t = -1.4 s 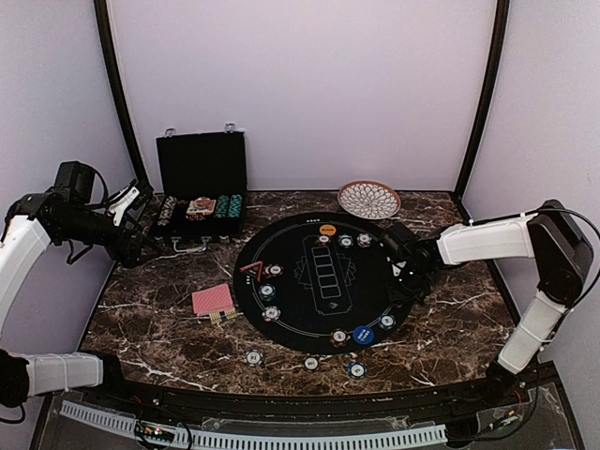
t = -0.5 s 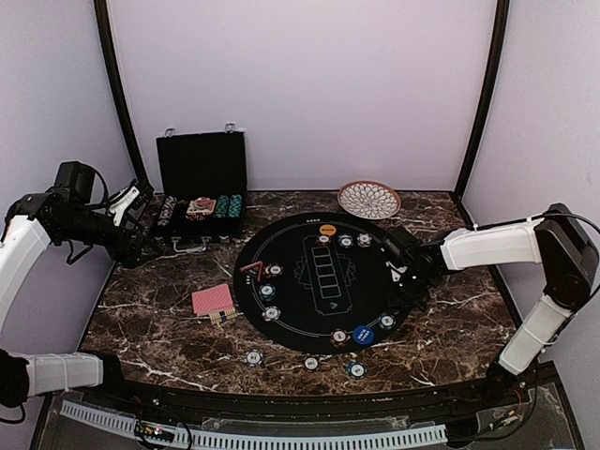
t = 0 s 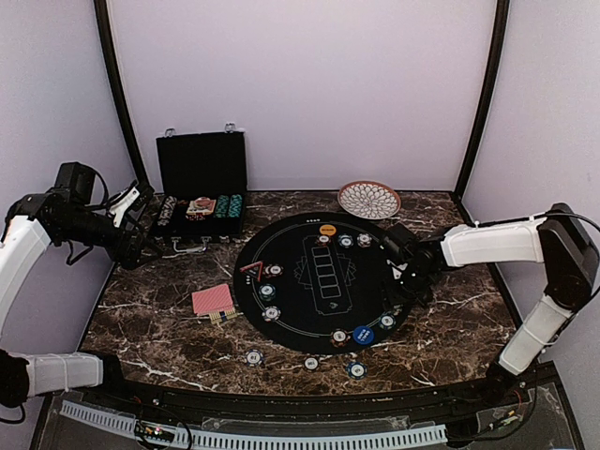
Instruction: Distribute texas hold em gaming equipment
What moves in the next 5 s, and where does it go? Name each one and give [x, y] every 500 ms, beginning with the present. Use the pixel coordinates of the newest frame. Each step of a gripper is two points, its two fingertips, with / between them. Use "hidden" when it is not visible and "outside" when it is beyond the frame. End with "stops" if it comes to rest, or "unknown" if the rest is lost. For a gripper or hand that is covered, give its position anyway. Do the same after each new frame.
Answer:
left gripper: [162, 252]/[157, 235] [176, 276]/[179, 245] [189, 300]/[201, 255] [196, 311]/[214, 262] [199, 313]/[220, 266] [201, 314]/[225, 270] [204, 317]/[228, 274] [206, 318]/[229, 275] stops
right gripper: [383, 302]/[406, 310] [350, 293]/[387, 297] [316, 285]/[368, 284] [301, 281]/[359, 278] stops

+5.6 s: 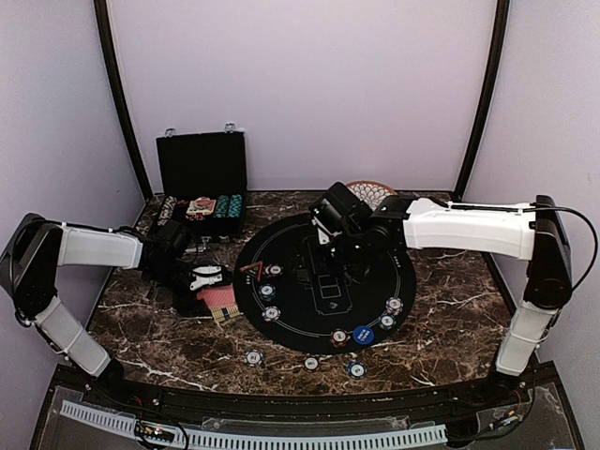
red-backed card deck: [215, 298] [212, 296] [211, 287] [217, 272] [223, 270] [225, 271] [227, 272] [227, 273] stops
red-backed playing card: [215, 297] [212, 295] [211, 285] [217, 270] [223, 268] [225, 269] [227, 270] [227, 271] stops
left gripper: [210, 312]/[232, 280] [206, 310]/[229, 279] [204, 301]/[227, 267] [212, 289]/[229, 250] [219, 287]/[232, 250] [221, 287]/[234, 250] [223, 288]/[236, 251] [226, 292]/[238, 252] [230, 294]/[241, 254] [234, 294]/[244, 256] [234, 294]/[245, 257]
right gripper: [299, 281]/[356, 281] [296, 281]/[352, 282] [282, 272]/[330, 281] [257, 260]/[289, 278] [234, 258]/[260, 277] [229, 261]/[253, 278] [228, 262]/[251, 278] [229, 264]/[250, 279] [230, 267]/[248, 279] stops

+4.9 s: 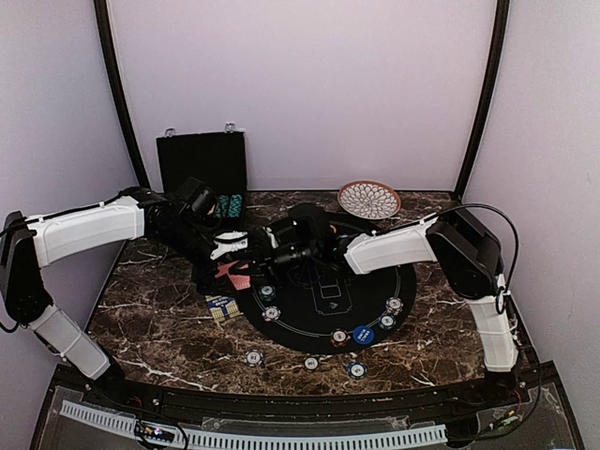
right gripper: [228, 270]/[245, 280] [228, 270]/[243, 280] [226, 269]/[241, 279] [225, 270]/[239, 279] stops

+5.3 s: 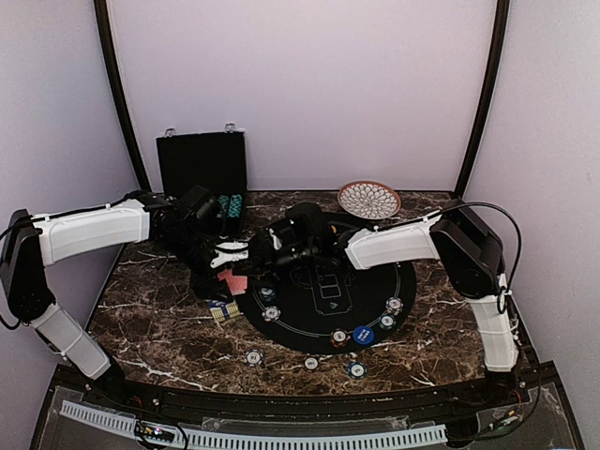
red-backed playing card: [228, 280] [229, 279] [231, 278] [233, 276] [234, 275] [236, 274] [240, 274] [259, 261] [266, 249] [261, 256] [260, 264]
left gripper: [232, 300]/[244, 264] [232, 299]/[244, 263] [232, 298]/[244, 262] [231, 297]/[244, 261] [231, 296]/[243, 260] [230, 296]/[243, 260] [230, 295]/[242, 260] [226, 299]/[240, 261] [220, 300]/[236, 262] stops
right gripper: [232, 272]/[236, 279] [234, 273]/[238, 279] [236, 273]/[239, 279] [239, 274]/[242, 277] [243, 272]/[245, 276] [248, 272]/[249, 276] [253, 272]/[255, 276] [273, 255]/[275, 259] [278, 244]/[280, 248] [271, 251]/[273, 255] [269, 258]/[272, 262]

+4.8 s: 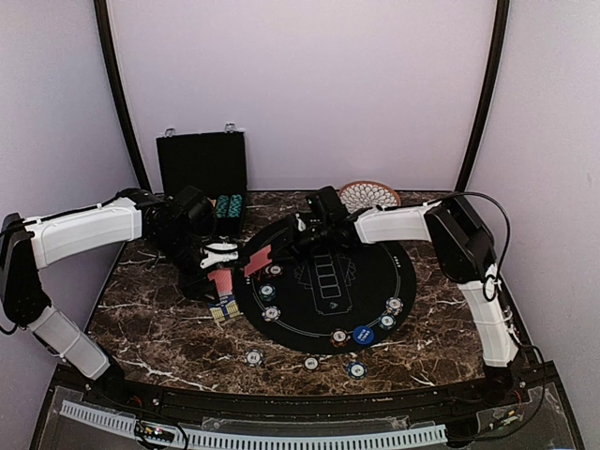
red-backed card deck: [216, 283] [216, 283] [216, 283] [218, 280] [221, 273] stops
red-backed playing card: [216, 282] [216, 282] [216, 282] [218, 279] [221, 272] [223, 268] [225, 268] [228, 269] [231, 268] [234, 268] [243, 265]
left gripper: [218, 301]/[234, 263] [218, 301]/[234, 263] [219, 301]/[234, 263] [222, 298]/[236, 260] [226, 291]/[238, 253] [228, 288]/[239, 247] [230, 287]/[240, 248] [229, 290]/[241, 249] stops
right gripper: [267, 255]/[269, 259] [272, 261]/[275, 265] [283, 238]/[298, 257] [254, 254]/[279, 272] [236, 260]/[257, 279] [228, 261]/[245, 279] [223, 264]/[236, 279] [231, 262]/[243, 277] [235, 263]/[243, 274] [239, 264]/[244, 272] [248, 262]/[250, 267]

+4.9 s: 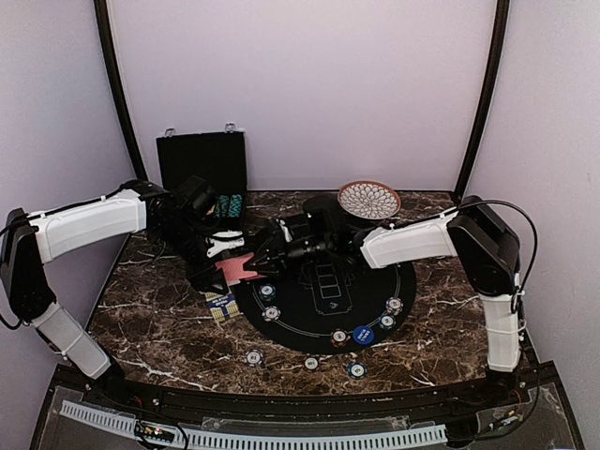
red-backed playing card: [237, 267] [282, 245] [319, 218] [324, 219] [323, 225] [322, 231] [322, 231] [322, 231] [322, 231] [322, 231] hidden
right gripper: [243, 265]/[245, 270] [288, 241]/[290, 245] [323, 214]/[325, 218] [326, 214]/[328, 218] [324, 219]/[327, 222] [323, 218]/[332, 224] [325, 208]/[345, 220] [278, 263]/[300, 279] [252, 262]/[269, 279] [239, 263]/[255, 280] [231, 263]/[247, 280]

